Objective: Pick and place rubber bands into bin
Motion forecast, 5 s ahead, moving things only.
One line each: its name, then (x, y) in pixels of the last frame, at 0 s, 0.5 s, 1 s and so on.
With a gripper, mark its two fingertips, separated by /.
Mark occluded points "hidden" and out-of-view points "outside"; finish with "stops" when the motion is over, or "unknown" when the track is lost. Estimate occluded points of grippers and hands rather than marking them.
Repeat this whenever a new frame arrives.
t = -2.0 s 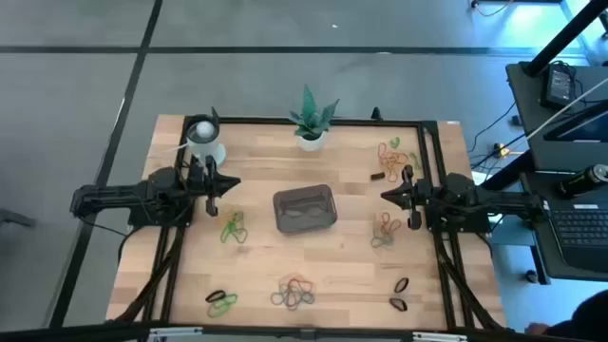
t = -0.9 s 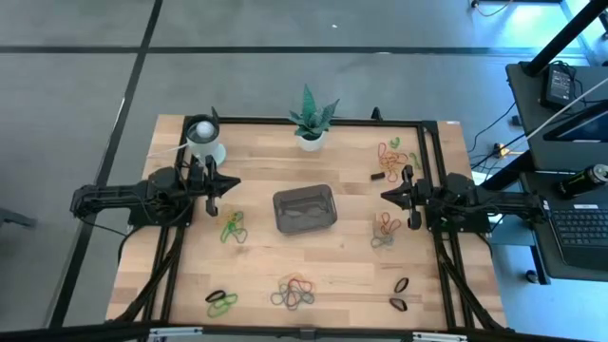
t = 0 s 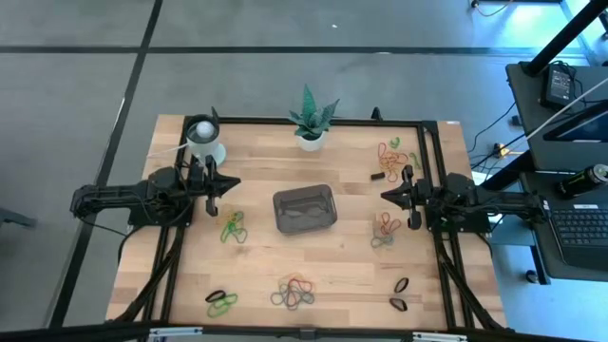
robot's right gripper: (382, 197)/(382, 195) (382, 196)/(382, 195) (388, 185)/(388, 183) (392, 171)/(392, 170) (386, 166)/(386, 166) (379, 154)/(379, 153) (381, 170)/(382, 164) (380, 180)/(378, 170) (378, 183)/(377, 173) (378, 178)/(378, 178) (383, 171)/(383, 171)

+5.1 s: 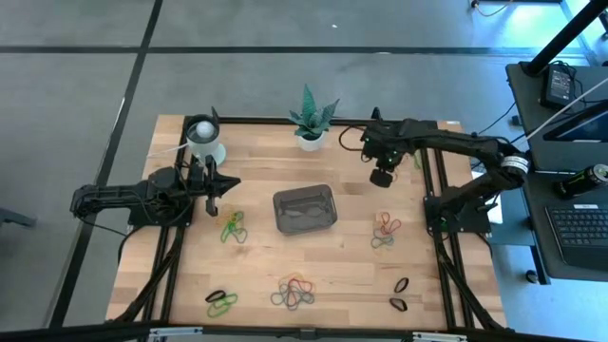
robot's left gripper: (240, 181)/(240, 181) (240, 180)/(240, 181) (240, 181)/(240, 181) (240, 181)/(240, 181) (240, 180)/(240, 181) (240, 181)/(240, 181) (240, 180)/(240, 181) (241, 182)/(241, 182) (243, 182)/(243, 182) (252, 184)/(252, 184) (232, 190)/(235, 195)
robot's right gripper: (382, 168)/(382, 168) (350, 170)/(350, 170) (306, 196)/(306, 196) (302, 211)/(302, 211) (301, 214)/(303, 211) (301, 215)/(303, 210) (301, 215)/(303, 210) (301, 197)/(301, 197) (336, 207)/(336, 207) (365, 215)/(365, 215) (365, 215)/(365, 214)

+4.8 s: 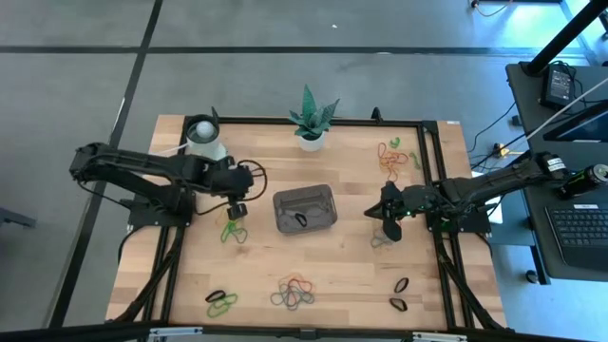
robot's left gripper: (247, 190)/(247, 192) (223, 197)/(228, 200) (219, 206)/(225, 207) (222, 211)/(226, 212) (223, 208)/(223, 208) (221, 200)/(221, 200) (219, 208)/(223, 208) (220, 214)/(222, 214) (219, 208)/(219, 208) (227, 196)/(227, 196) (242, 177)/(242, 177)

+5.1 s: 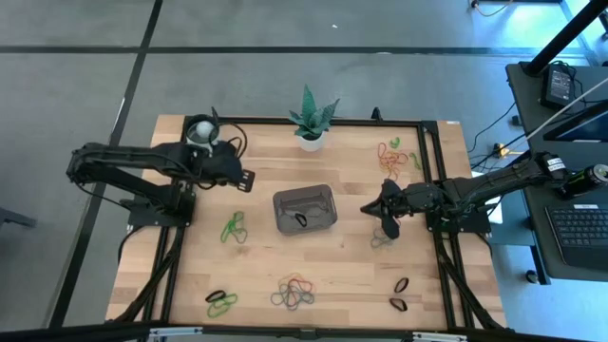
yellow rubber band: hidden hidden hidden (306, 198) hidden hidden hidden (307, 219) stops
robot's left gripper: (244, 173)/(244, 173) (255, 163)/(255, 163) (284, 162)/(284, 162) (302, 185)/(302, 185) (307, 211)/(307, 211) (306, 216)/(307, 216) (306, 210)/(308, 214) (306, 196)/(306, 196) (277, 202)/(277, 202) (251, 207)/(251, 207) (249, 214)/(249, 214)
robot's right gripper: (361, 211)/(361, 210) (361, 210)/(361, 210) (362, 210)/(362, 210) (362, 211)/(362, 210) (362, 211)/(362, 211) (364, 212)/(364, 212) (365, 212)/(365, 212) (365, 212)/(365, 212) (363, 212)/(363, 212) (363, 201)/(363, 201) (382, 216)/(383, 216)

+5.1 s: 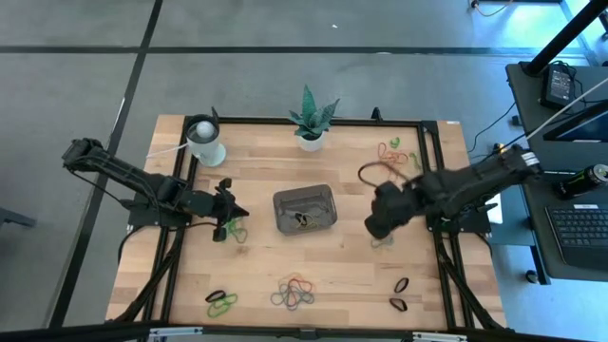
robot's right gripper: (384, 226)/(385, 226) (411, 262)/(416, 259) (410, 284)/(412, 274) (403, 285)/(403, 275) (402, 285)/(402, 280) (400, 282)/(400, 282) (344, 229)/(344, 229) (297, 207)/(297, 207) (304, 215)/(304, 215) (305, 209)/(305, 209) (310, 208)/(310, 208)

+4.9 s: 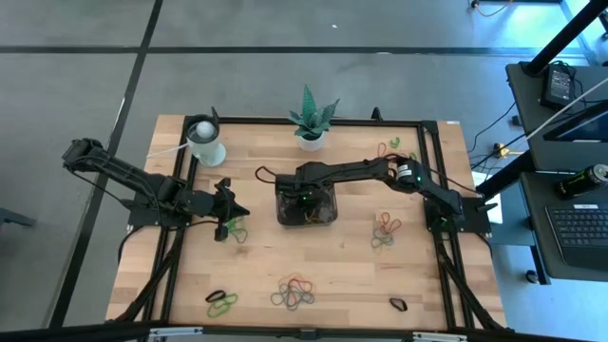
robot's left gripper: (250, 213)/(250, 213) (249, 216)/(249, 216) (249, 216)/(249, 216) (251, 217)/(251, 217) (273, 229)/(273, 229) (295, 257)/(295, 257) (285, 282)/(285, 283) (287, 281)/(286, 287) stops
robot's right gripper: (310, 208)/(310, 208) (313, 198)/(313, 198) (310, 205)/(314, 201) (319, 198)/(322, 192) (356, 216)/(357, 213) (372, 232)/(372, 231) (373, 238)/(373, 237) stops

